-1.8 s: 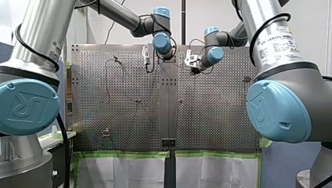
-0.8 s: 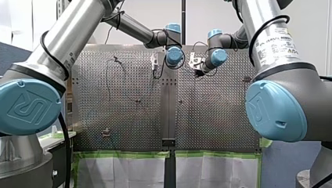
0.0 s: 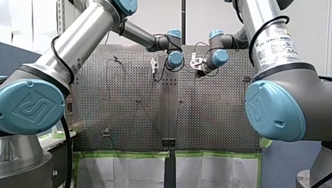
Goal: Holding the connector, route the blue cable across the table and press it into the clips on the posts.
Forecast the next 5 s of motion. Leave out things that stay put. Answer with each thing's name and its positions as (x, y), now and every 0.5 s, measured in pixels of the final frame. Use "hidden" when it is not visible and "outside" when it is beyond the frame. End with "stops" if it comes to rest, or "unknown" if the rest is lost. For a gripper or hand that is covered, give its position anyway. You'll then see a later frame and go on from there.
blue cable with connector: (132, 96) (132, 97) (132, 97) (132, 97) (132, 97) (132, 97) (133, 97) (135, 96) (137, 96) (140, 95) (142, 94)
robot's left gripper: (171, 64) (171, 64) (171, 64) (170, 64) (171, 63) (171, 63) (172, 70) (174, 78) (175, 91) (173, 98) (170, 110)
robot's right gripper: (198, 74) (199, 74) (199, 74) (199, 74) (199, 74) (199, 78) (200, 86) (202, 87) (202, 93) (201, 97) (201, 99)

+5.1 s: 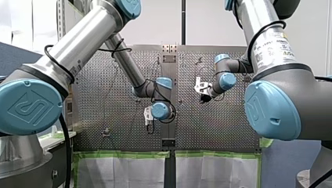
robot's left gripper: (171, 112) (173, 106) (172, 102) (172, 104) (172, 103) (177, 104) (173, 101) (174, 101) (171, 101) (172, 97) (179, 99)
robot's right gripper: (201, 99) (203, 99) (207, 99) (207, 99) (206, 98) (207, 98) (207, 98) (209, 98) (212, 96) stops

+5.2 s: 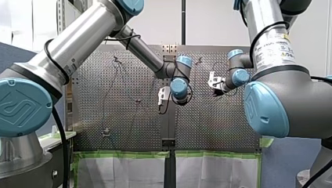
blue cable with connector: (147, 91) (148, 91) (148, 92) (148, 92) (149, 91) (149, 91) (149, 91) (150, 88) (150, 86) stops
robot's left gripper: (184, 99) (192, 95) (192, 102) (194, 94) (197, 99) (198, 98) (197, 96) (196, 82) (196, 67) (195, 64) (194, 61)
robot's right gripper: (215, 93) (219, 90) (218, 90) (218, 90) (218, 90) (218, 90) (218, 86) (218, 73) (219, 60) (217, 58) (216, 56)

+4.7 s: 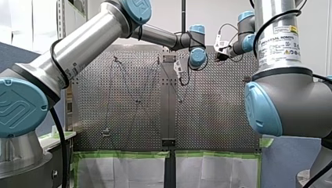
robot's left gripper: (195, 64) (193, 60) (189, 65) (190, 66) (191, 67) (192, 65) (194, 54) (186, 44) (189, 32) (194, 23) (202, 53)

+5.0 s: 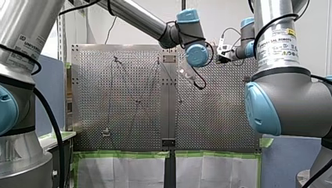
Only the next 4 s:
robot's left gripper: (202, 53) (196, 79) (186, 103) (172, 118) (163, 129) (168, 120) stops

